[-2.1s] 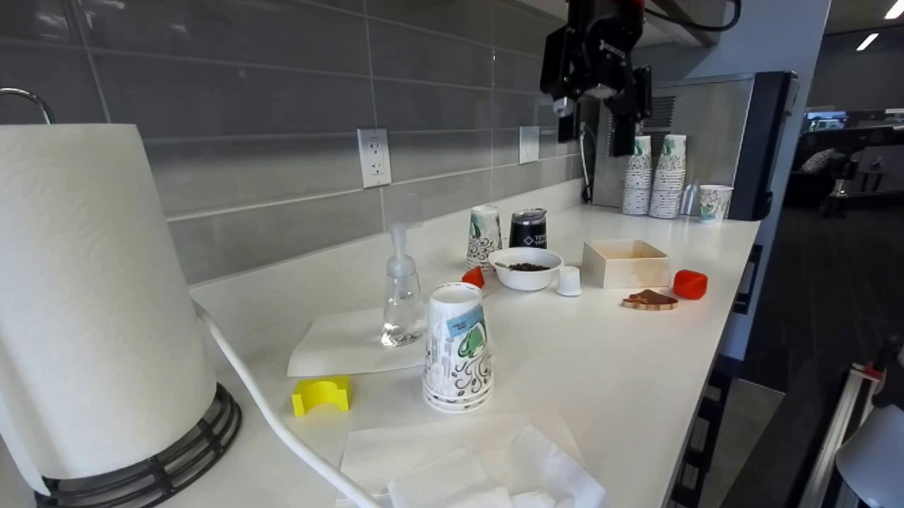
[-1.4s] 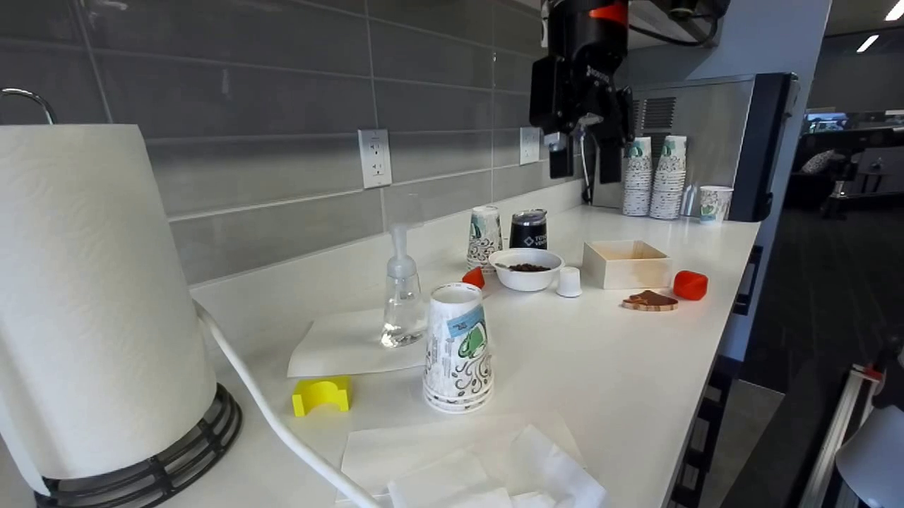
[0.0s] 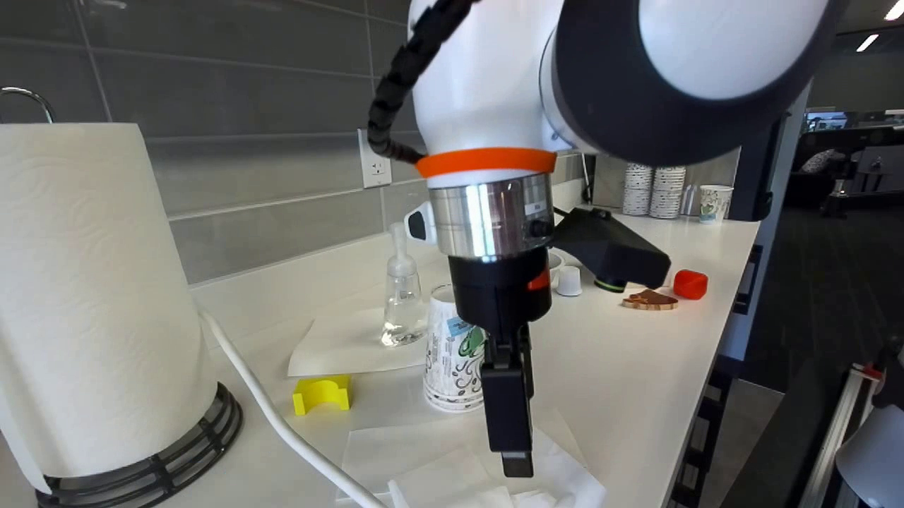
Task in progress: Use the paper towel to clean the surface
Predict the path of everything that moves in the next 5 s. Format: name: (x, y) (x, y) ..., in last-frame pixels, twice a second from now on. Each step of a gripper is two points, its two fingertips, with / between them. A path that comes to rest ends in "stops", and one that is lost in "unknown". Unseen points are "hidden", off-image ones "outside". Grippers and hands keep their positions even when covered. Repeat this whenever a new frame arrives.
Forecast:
crumpled white paper towel: (494, 490) (494, 490) (489, 493) (474, 477) (481, 427) (529, 340) (547, 294) (534, 302) (522, 316) (503, 324) (518, 319)
flat white paper towel sheet: (459, 466) (459, 466) (454, 471) (444, 476) stops
gripper: (518, 392)/(519, 462) (514, 441)/outside (507, 484)/outside (500, 500)/(500, 501) (504, 442)/(504, 443) (564, 339)/(564, 340) (567, 301)/(566, 302) (548, 320)/(548, 321) (538, 329)/(537, 329) (506, 342)/(505, 342) (526, 340)/(526, 340)

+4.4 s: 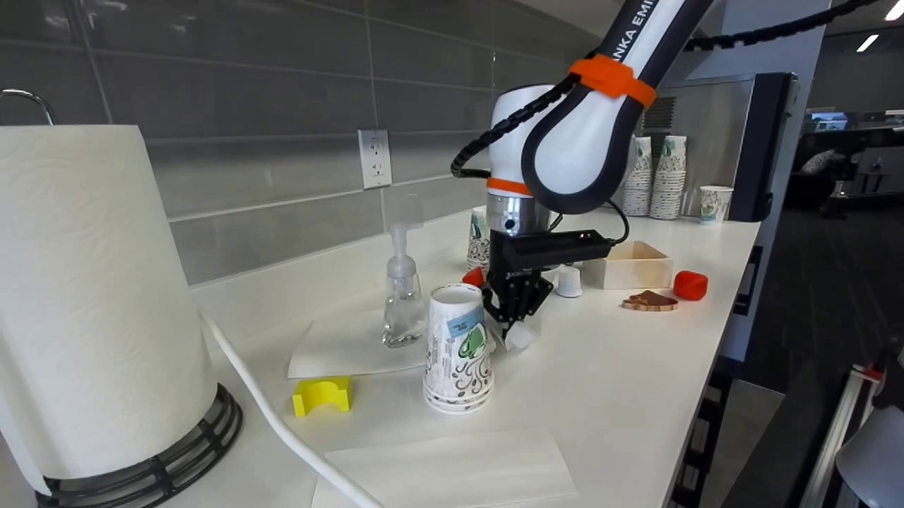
crumpled white paper towel: (501, 323) (512, 323) (531, 307) (521, 307) (527, 326) (559, 321) (582, 320) (552, 349) (564, 359) (608, 331) (598, 342)
gripper: (510, 337)/(509, 338) (520, 343)/(519, 344) (547, 320)/(546, 320) (526, 326)/(525, 326) (533, 350)/(532, 350) (580, 335)/(579, 335) (588, 330)/(587, 330) (553, 367)/(552, 367) (575, 373)/(574, 373) (626, 346)/(625, 347) (607, 337)/(606, 337)

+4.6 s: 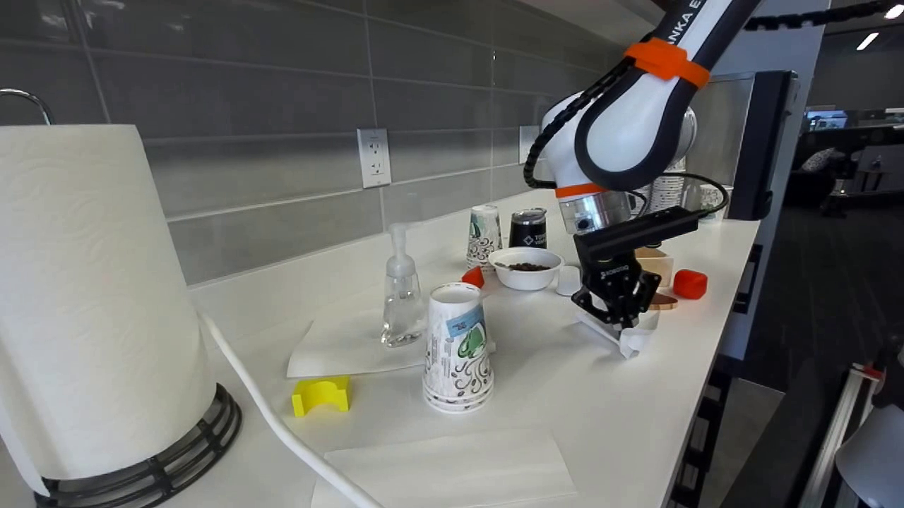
crumpled white paper towel: (617, 326) (593, 346) (568, 367) (608, 374) (623, 343) (615, 339) (607, 350) (605, 385) (524, 431) (443, 455) (421, 466)
gripper: (629, 341)/(628, 342) (597, 340)/(597, 340) (574, 376)/(574, 376) (623, 392)/(623, 393) (644, 356)/(644, 356) (613, 340)/(612, 340) (635, 352)/(635, 353) (649, 385)/(649, 385) (552, 442)/(552, 444) (461, 465)/(460, 466) (429, 452)/(425, 490)

